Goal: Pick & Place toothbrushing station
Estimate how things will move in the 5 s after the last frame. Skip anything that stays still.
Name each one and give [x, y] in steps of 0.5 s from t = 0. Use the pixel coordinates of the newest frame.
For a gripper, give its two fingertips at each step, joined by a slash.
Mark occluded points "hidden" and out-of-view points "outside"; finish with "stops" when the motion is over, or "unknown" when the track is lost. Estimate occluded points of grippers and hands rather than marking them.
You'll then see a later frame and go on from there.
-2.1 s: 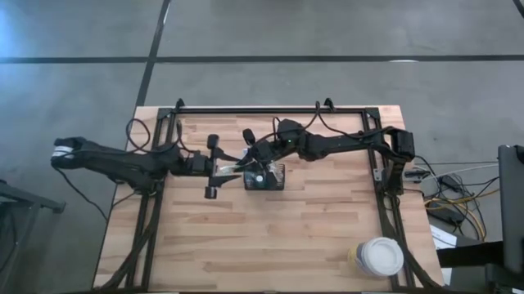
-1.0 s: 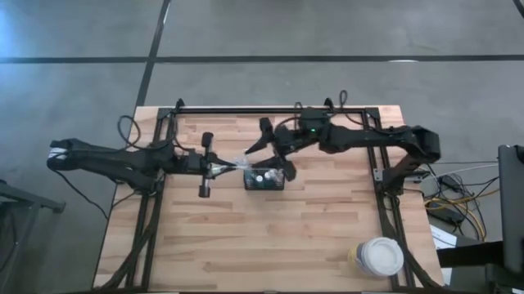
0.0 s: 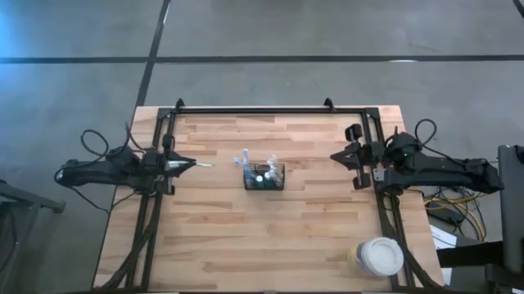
small white toothpaste tube: [188, 164] [194, 168] [195, 169] [202, 168] [230, 173] [245, 173] [250, 174] [252, 176] stops
robot's left gripper: [197, 162]/[197, 163] [200, 165]/[200, 166] [200, 165]/[200, 166] [207, 165]/[206, 166] [243, 172]/[243, 174] [254, 168]/[254, 170] [259, 171]/[259, 172] [264, 175]/[264, 176] [261, 174]/[261, 180] [261, 172]/[260, 184] [257, 169]/[256, 182]

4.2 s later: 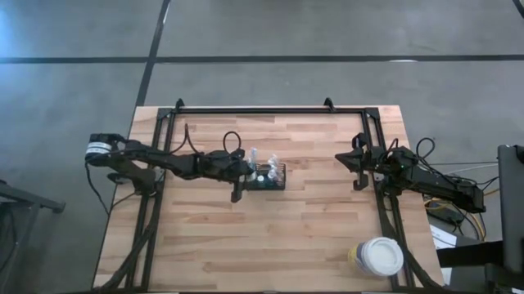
robot's left gripper: [262, 173]/[262, 183] [259, 170]/[258, 183] [260, 171]/[259, 184] [263, 183]/[256, 197] [264, 167]/[259, 182] [262, 166]/[258, 178] [263, 180]/[256, 189] [268, 170]/[258, 182] [265, 168]/[252, 182] [269, 164]/[256, 180] [272, 154]/[262, 171]
robot's right gripper: [336, 156]/[336, 156] [335, 156]/[335, 156] [335, 156]/[335, 156] [335, 156]/[335, 156] [335, 156]/[335, 156] [335, 157]/[335, 156] [335, 157]/[335, 156] [335, 157]/[335, 156] [335, 156]/[335, 156] [331, 154]/[331, 154] [308, 150]/[308, 149]

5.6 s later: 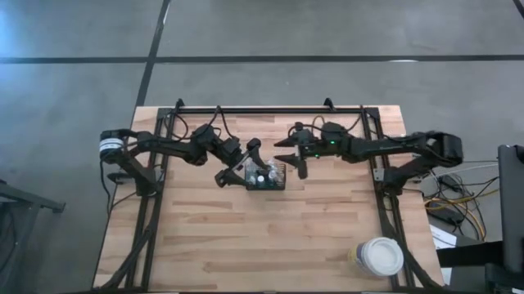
robot's left gripper: [266, 167]/[250, 184] [266, 167]/[251, 184] [266, 167]/[251, 184] [267, 166]/[252, 184] [262, 162]/[246, 181] [267, 159]/[261, 170] [264, 164]/[264, 164] [263, 143]/[263, 143] [261, 150]/[261, 150] [259, 154]/[259, 154] [258, 156]/[258, 156]
robot's right gripper: [275, 156]/[275, 145] [260, 158]/[259, 147] [253, 159]/[253, 150] [254, 157]/[254, 156] [255, 159]/[255, 158] [255, 159]/[255, 158] [255, 160]/[255, 157] stops

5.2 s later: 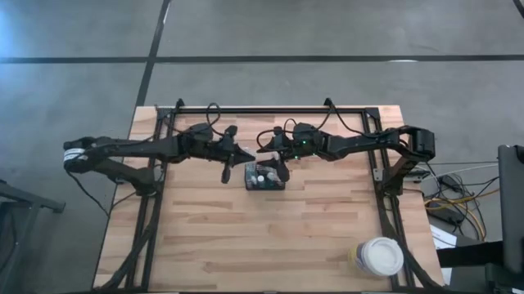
robot's left gripper: [255, 156]/[255, 156] [246, 153]/[246, 154] [234, 157]/[234, 157] [225, 158]/[225, 159] [219, 150]/[219, 150] [195, 145]/[195, 145] [202, 148]/[202, 148] [207, 160]/[207, 160] [210, 164]/[210, 164] stops
robot's right gripper: [257, 163]/[256, 153] [255, 160]/[254, 150] [243, 157]/[242, 146] [242, 157]/[241, 146] [272, 153]/[269, 141] [338, 146]/[338, 143] [356, 149]/[356, 148] [338, 156]/[338, 156] [333, 160]/[333, 160] stops

